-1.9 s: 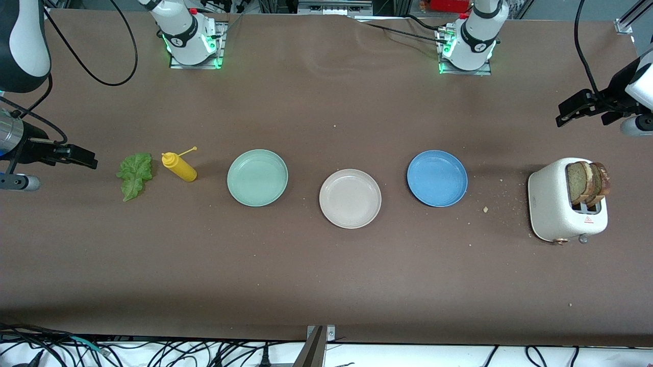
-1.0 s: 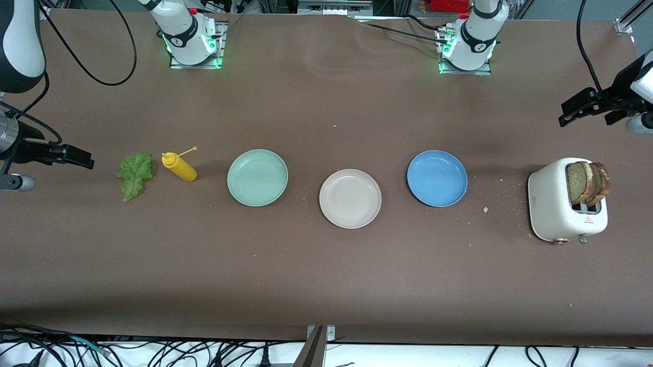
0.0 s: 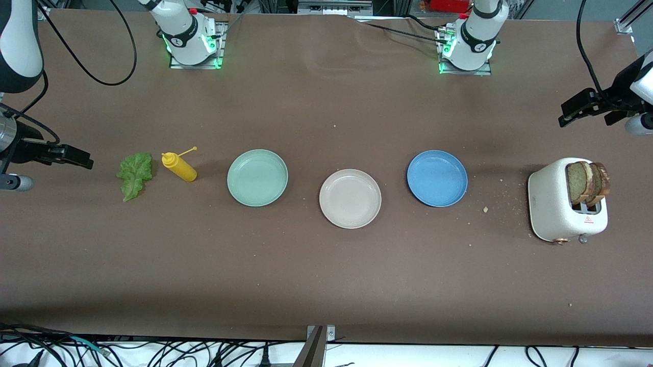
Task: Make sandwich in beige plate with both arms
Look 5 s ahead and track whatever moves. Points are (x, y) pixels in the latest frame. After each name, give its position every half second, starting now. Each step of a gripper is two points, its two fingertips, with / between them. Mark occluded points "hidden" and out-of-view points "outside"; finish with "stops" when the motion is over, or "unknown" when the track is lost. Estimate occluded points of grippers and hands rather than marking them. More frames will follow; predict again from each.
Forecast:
robot's left gripper: (562, 122)/(604, 121) (560, 124)/(603, 122) (560, 125)/(602, 123) (560, 125)/(602, 124) (560, 126)/(603, 124) (560, 126)/(603, 124) (561, 126)/(603, 124) (561, 127)/(603, 125) (566, 146)/(606, 142) (569, 178)/(605, 176) (568, 182)/(602, 183)

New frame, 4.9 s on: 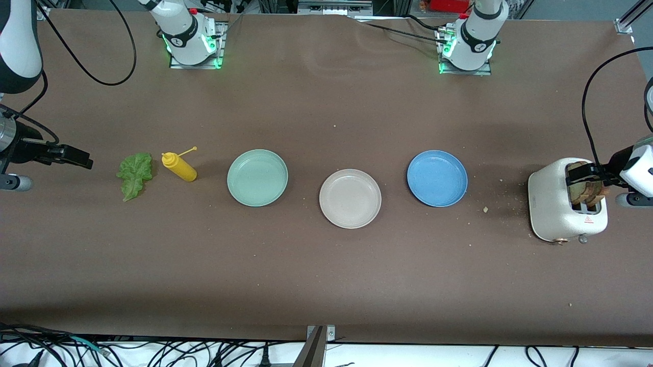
bread slice: (576, 183) (576, 183) (576, 183) (577, 183) (579, 182) (584, 177) (555, 173) (487, 178) (419, 182) (379, 187) (353, 192)
robot's left gripper: (568, 182)/(603, 182) (565, 182)/(597, 184) (566, 180)/(597, 181) (567, 178)/(587, 179) (579, 175)/(582, 176) (606, 167)/(609, 168) (566, 161)/(568, 162) (474, 171)/(475, 172) (426, 177)/(427, 178) (381, 183)/(382, 183) (358, 188)/(359, 188)

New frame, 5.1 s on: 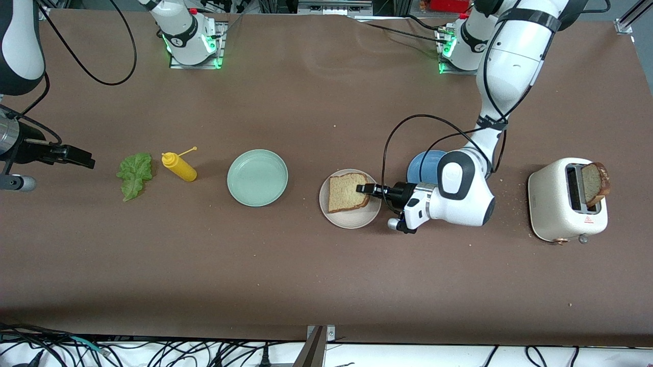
yellow mustard bottle: (180, 167) (180, 167) (180, 167) (180, 167) (180, 167) (180, 167) (180, 167) (180, 167) (180, 167) (178, 171) (184, 183)
robot's left gripper: (356, 188)/(358, 188) (352, 190)/(359, 192) (366, 196)/(382, 200) (393, 205)/(414, 206) (451, 202)/(476, 205) (500, 187)/(532, 191) (530, 165)/(565, 168) (541, 157)/(577, 160) (546, 157)/(584, 161) stops
robot's right gripper: (55, 161)/(91, 165) (55, 161)/(91, 165) (55, 161)/(91, 165) (60, 162)/(96, 165) (92, 176)/(120, 160) (113, 174)/(126, 148) (147, 175)/(156, 148) (163, 177)/(170, 152) (175, 182)/(183, 158) (187, 184)/(193, 167) (193, 194)/(197, 184)

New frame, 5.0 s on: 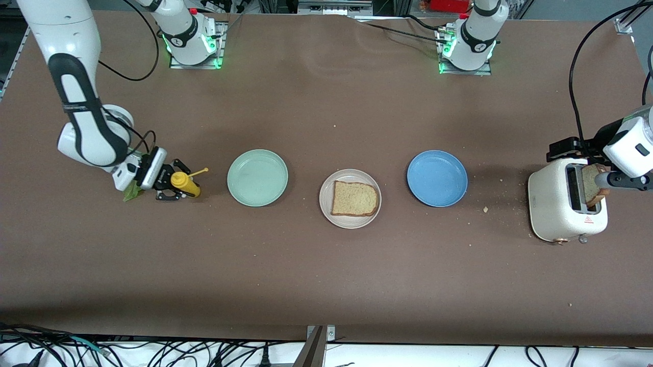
yellow mustard bottle: (185, 183) (217, 190) (250, 196) (269, 198) (287, 200) (294, 198) (292, 199) (268, 205) (230, 218) (184, 198) (173, 178)
robot's left gripper: (549, 157)/(587, 160) (549, 157)/(587, 160) (549, 157)/(587, 160) (549, 157)/(587, 160) (549, 157)/(587, 160) (549, 157)/(587, 160) (549, 157)/(587, 160) (548, 157)/(586, 160) (563, 163)/(600, 163) (576, 166)/(614, 166) (586, 169)/(624, 171)
robot's right gripper: (194, 195)/(198, 185) (212, 206)/(214, 199) (234, 207)/(237, 200) (250, 212)/(253, 206) (275, 206)/(277, 201) (278, 205)/(279, 200) (279, 204)/(280, 199) (253, 208)/(256, 203) (207, 216)/(210, 210) (180, 199)/(183, 192) (184, 183)/(186, 176)

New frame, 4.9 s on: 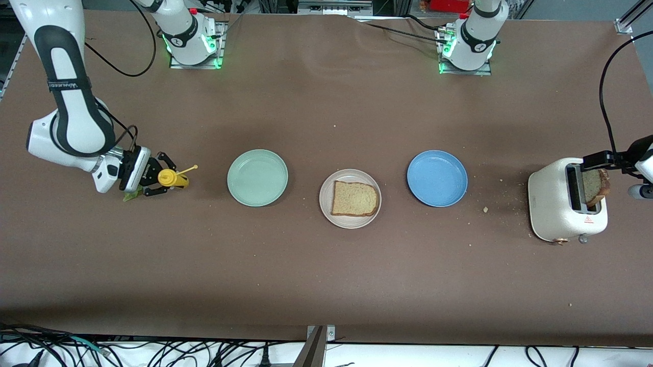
robot's left gripper: (584, 168)/(622, 170) (593, 176)/(629, 179) (590, 178)/(625, 181) (589, 178)/(624, 180) (588, 177)/(623, 180) (584, 177)/(618, 180) stops
robot's right gripper: (183, 185)/(185, 178) (186, 172)/(187, 166) (190, 176)/(191, 170) (189, 180)/(192, 168) (181, 184)/(187, 165) (148, 180)/(155, 160) (95, 170)/(110, 149) (51, 157)/(81, 144) (76, 171)/(107, 164) (102, 176)/(130, 172) (122, 179)/(148, 177)

